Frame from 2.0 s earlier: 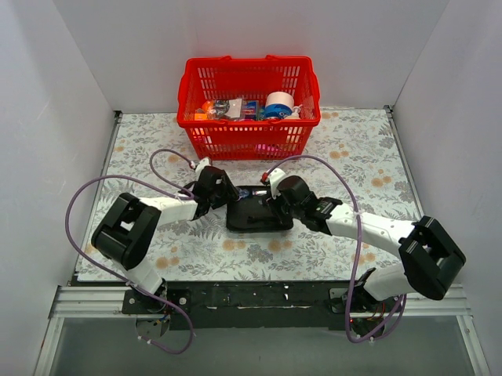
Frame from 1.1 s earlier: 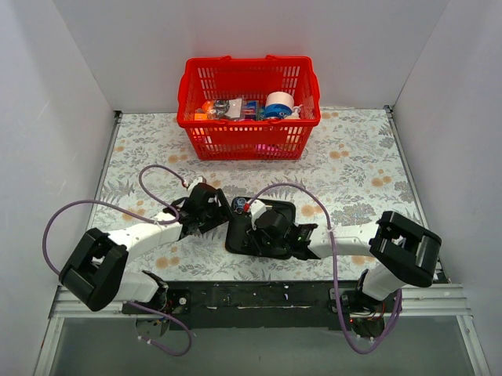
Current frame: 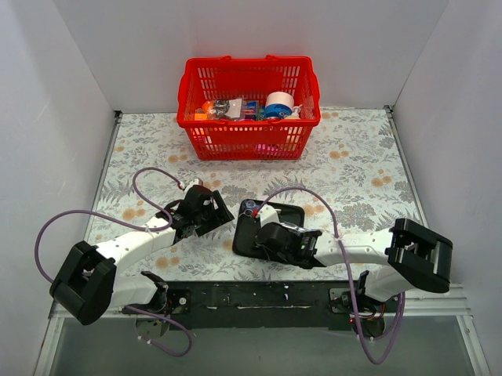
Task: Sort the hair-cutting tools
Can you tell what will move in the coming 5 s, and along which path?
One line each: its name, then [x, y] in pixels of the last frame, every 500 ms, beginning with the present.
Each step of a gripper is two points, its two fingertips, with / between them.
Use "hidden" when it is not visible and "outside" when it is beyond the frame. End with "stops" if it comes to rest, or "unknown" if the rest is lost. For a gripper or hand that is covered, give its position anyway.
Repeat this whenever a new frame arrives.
black zip tool case: [268, 230] [276, 231] [279, 231] [279, 231] [274, 233] [261, 239] [255, 242] stops
silver hair scissors: [297, 230] [304, 229] [307, 229] [307, 229] [303, 231] [292, 237] [288, 240] stops
silver thinning shears: [259, 210] [264, 212] [267, 212] [267, 212] [262, 214] [251, 220] [247, 222] stops
black hair clips: [271, 244] [280, 244] [284, 244] [284, 244] [279, 247] [266, 253] [261, 256] stops
robot's left gripper: [214, 226]/[232, 217] [215, 226]/[233, 217] [218, 228]/[236, 219] [218, 231]/[236, 222] [221, 230]/[239, 221] [230, 233]/[247, 223] [226, 251]/[243, 239] stops
robot's right gripper: [264, 247]/[270, 243] [272, 241]/[282, 234] [310, 207]/[325, 205] [304, 214]/[317, 214] [301, 216]/[306, 217] [287, 225]/[291, 225] [282, 224]/[291, 224] [297, 226]/[312, 223] [302, 235]/[321, 232] [304, 250]/[321, 249] [305, 244]/[314, 244]

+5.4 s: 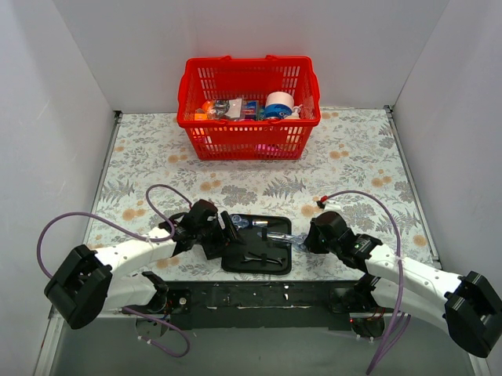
black zip tool case: [257, 244] [256, 243] [256, 243] [256, 243] [256, 242] [256, 241] [253, 243] [249, 246] stops
silver hair scissors: [289, 240] [289, 240] [289, 240] [289, 240] [288, 238] [284, 236] [275, 236] [268, 240] [267, 242] [264, 243] [260, 241]
black hair clips: [263, 258] [262, 256] [262, 256] [262, 256] [262, 255] [261, 254] [257, 256] [250, 259] stops
robot's left gripper: [227, 252]/[244, 242] [216, 222]/[236, 211] [213, 233]/[231, 225] [201, 229]/[214, 223] [210, 226]/[223, 220] [215, 223]/[227, 218] [219, 222]/[232, 217] [220, 222]/[232, 217] [220, 222]/[232, 217] [221, 226]/[232, 221] [222, 228]/[233, 222]
robot's right gripper: [305, 241]/[307, 241] [305, 242]/[307, 242] [306, 243]/[308, 243] [305, 243]/[307, 243] [305, 243]/[307, 243] [302, 235]/[304, 235] [294, 231]/[296, 231] [283, 235]/[284, 235] [282, 243]/[282, 243] [280, 247]/[280, 247] [272, 244]/[272, 244]

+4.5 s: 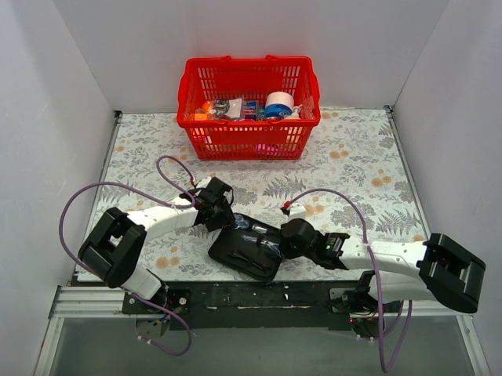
black zip tool case: [247, 248] [247, 248] [247, 248] [249, 249] [250, 252] [252, 254] [254, 252] [256, 249] [259, 245] [264, 237] [268, 228]
silver hair scissors: [264, 243] [260, 241] [258, 241] [259, 243] [259, 245] [260, 248] [261, 246] [262, 242] [263, 237] [264, 230] [264, 222]
black hair clips: [247, 261] [247, 261] [247, 261] [248, 263] [250, 266] [251, 269] [255, 267] [259, 263] [265, 258] [272, 245] [279, 232]
robot's left gripper: [221, 227]/[232, 221] [222, 228]/[233, 222] [222, 228]/[233, 222] [220, 228]/[231, 223] [222, 230]/[233, 225] [224, 234]/[235, 229] [214, 238]/[231, 230] [211, 251]/[227, 242] [223, 259]/[240, 251] [248, 256]/[265, 249] [239, 250]/[258, 245]
robot's right gripper: [279, 247]/[279, 247] [271, 243]/[271, 243] [269, 243]/[269, 243] [257, 241]/[257, 241] [262, 248]/[262, 248] [261, 252]/[283, 243] [275, 265]/[297, 256] [270, 264]/[292, 261] [267, 236]/[291, 236] [253, 199]/[275, 196] [264, 187]/[288, 180]

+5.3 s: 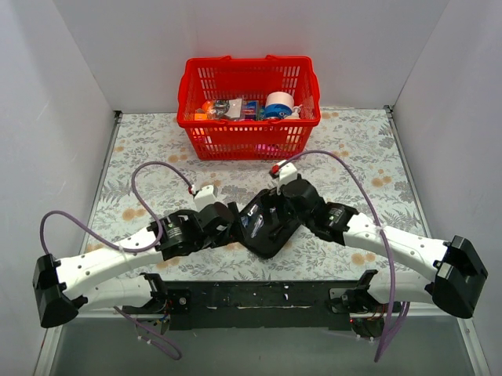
black zip tool case: [271, 223] [270, 223] [268, 222] [271, 222] [289, 221] [288, 221] [288, 221] [288, 221] [288, 221] [287, 222] [285, 224]
silver hair scissors: [264, 219] [264, 217] [264, 215] [266, 214] [277, 212] [278, 213] [278, 213] [278, 213] [278, 213] [277, 217] [274, 222]
silver thinning shears: [250, 215] [250, 215] [250, 216] [253, 219] [269, 231] [269, 231] [269, 231] [269, 231] [269, 231] [272, 235] [275, 241]
black hair clips: [282, 226] [282, 225] [282, 225] [285, 222] [303, 213] [303, 213] [303, 212] [303, 212] [303, 212] [299, 212] [294, 211]
robot's left gripper: [218, 237]/[245, 230] [205, 211]/[230, 198] [215, 208]/[239, 195] [240, 222]/[263, 212] [256, 241]/[278, 231] [261, 255]/[283, 244] [236, 241]/[263, 232] [236, 210]/[256, 202] [254, 187]/[261, 184] [270, 182]/[274, 180] [266, 199]/[269, 197]
robot's right gripper: [260, 208]/[283, 196] [248, 268]/[264, 247] [242, 282]/[257, 262] [245, 274]/[261, 256] [272, 263]/[291, 249] [285, 246]/[309, 234] [283, 254]/[303, 246] [295, 268]/[295, 268] [294, 266]/[294, 266] [296, 261]/[296, 261] [308, 255]/[308, 255]

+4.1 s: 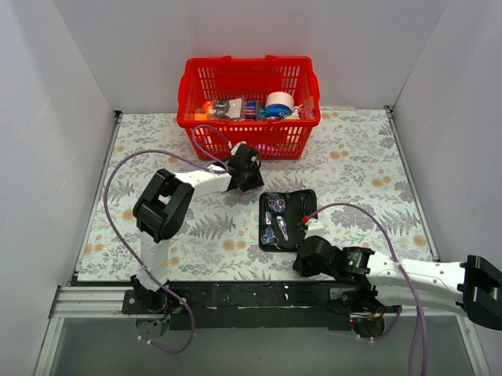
black zip tool case: [288, 221] [286, 223] [285, 225] [278, 232] [271, 240] stops
silver hair scissors: [278, 213] [276, 218] [274, 223] [269, 235] [264, 248] stops
silver thinning shears: [269, 231] [272, 236] [275, 242] [279, 250] [282, 258] stops
black hair clips: [303, 212] [298, 212] [293, 211] [279, 216] [263, 224] stops
robot's left gripper: [255, 186]/[262, 183] [271, 183]/[275, 182] [263, 201]/[266, 200] [242, 233]/[245, 232] [225, 239]/[238, 234] [234, 236]/[254, 229] [242, 244]/[260, 237] stops
robot's right gripper: [294, 266]/[294, 266] [297, 259]/[297, 259] [311, 253]/[311, 253] [315, 235]/[315, 235] [304, 226]/[304, 226] [296, 243]/[296, 243] [292, 251]/[292, 251] [293, 252]/[293, 252] [284, 251]/[284, 251] [283, 251]/[283, 251] [280, 253]/[291, 245]

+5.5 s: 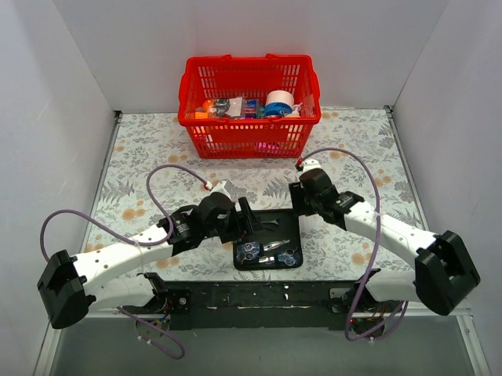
black zip tool case: [267, 239] [266, 242] [265, 245] [265, 245] [265, 245] [267, 245] [269, 246] [269, 253] [268, 261] stops
silver thinning shears: [279, 258] [278, 262] [277, 265] [277, 266] [277, 266] [279, 265] [280, 265] [280, 267] [281, 269] hidden hidden
robot's left gripper: [244, 233]/[263, 227] [248, 254]/[267, 250] [250, 255]/[268, 251] [252, 259]/[269, 255] [250, 263]/[268, 259] [249, 271]/[267, 267] [253, 270]/[270, 266] [252, 269]/[269, 265] [244, 271]/[262, 265] [258, 240]/[276, 235] [254, 256]/[274, 252]
robot's right gripper: [294, 207]/[309, 203] [285, 187]/[285, 187] [276, 209]/[276, 209] [273, 214]/[273, 214] [278, 208]/[278, 208] [276, 201]/[276, 201] [270, 212]/[270, 212] [271, 238]/[271, 238] [270, 254]/[270, 254] [267, 255]/[267, 255] [271, 256]/[271, 256]

